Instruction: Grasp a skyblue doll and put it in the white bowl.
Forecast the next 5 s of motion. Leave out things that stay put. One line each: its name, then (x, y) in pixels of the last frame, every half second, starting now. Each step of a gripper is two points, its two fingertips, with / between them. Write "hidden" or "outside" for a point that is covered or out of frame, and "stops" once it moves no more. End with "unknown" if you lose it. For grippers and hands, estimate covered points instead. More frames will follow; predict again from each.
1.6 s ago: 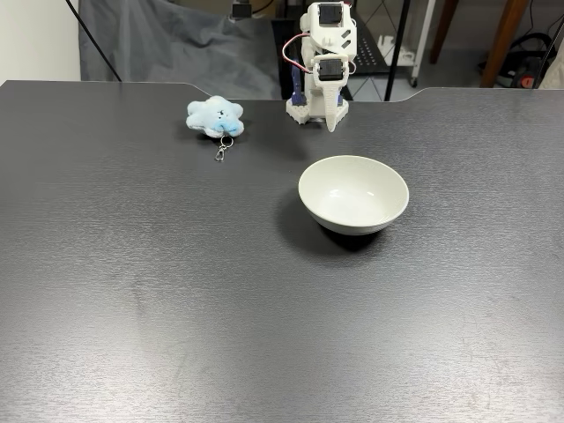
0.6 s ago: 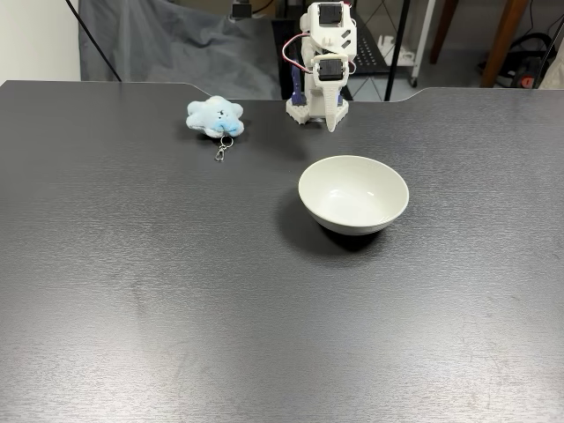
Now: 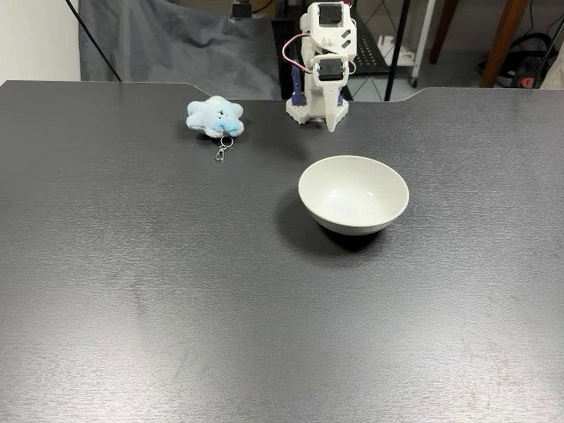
gripper: (330, 133)/(330, 133) (330, 133)/(330, 133) (330, 133)/(330, 133) (330, 133)/(330, 133) (331, 133)/(331, 133) (343, 41)/(343, 41) outside outside outside (164, 3)/(164, 3) (192, 59)/(192, 59)

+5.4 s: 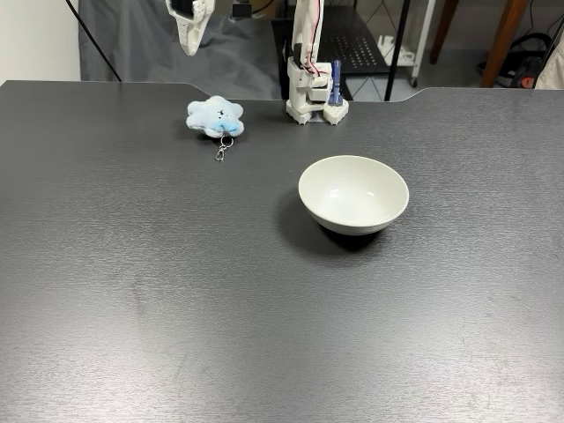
gripper: (190, 56)/(190, 56) (222, 82)/(222, 82) (243, 91)/(242, 92) (213, 74)/(208, 98) (205, 69)/(219, 92) (206, 74)/(221, 97) (206, 88)/(220, 111) (201, 96)/(215, 119) (221, 100)/(233, 124) (216, 110)/(228, 134) (218, 117)/(230, 141)

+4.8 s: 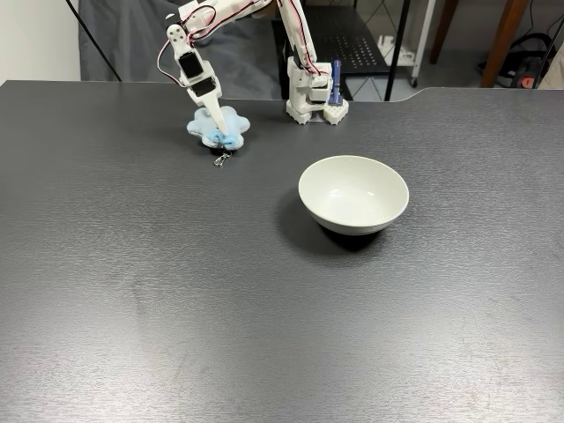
sky-blue plush doll keychain: (219, 129) (217, 123) (215, 118) (209, 98) (202, 58) (231, 33) (317, 38) (331, 88) (346, 137) (337, 164) (344, 165)
gripper: (218, 116)/(229, 140) (225, 123)/(236, 147) (225, 125)/(231, 145) (212, 119)/(213, 129) (204, 65)/(200, 72) (213, 50)/(207, 50) (325, 69)/(331, 65) (369, 138)/(379, 143) (364, 162)/(374, 172) (335, 178)/(339, 190) (339, 178)/(345, 193)

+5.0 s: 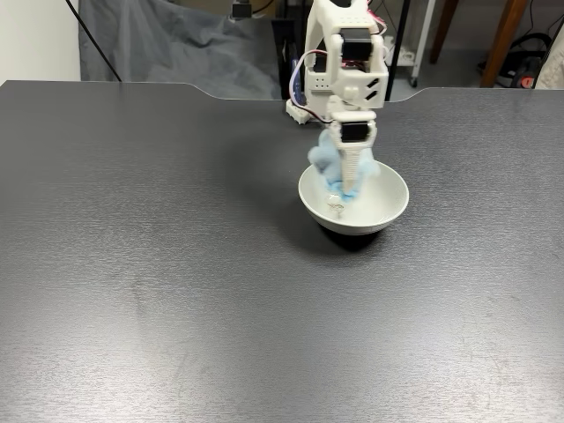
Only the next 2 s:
sky-blue plush doll keychain: (344, 165) (354, 194) stops
gripper: (339, 178)/(345, 193) (356, 162)/(381, 202) (374, 98)/(412, 91) outside outside

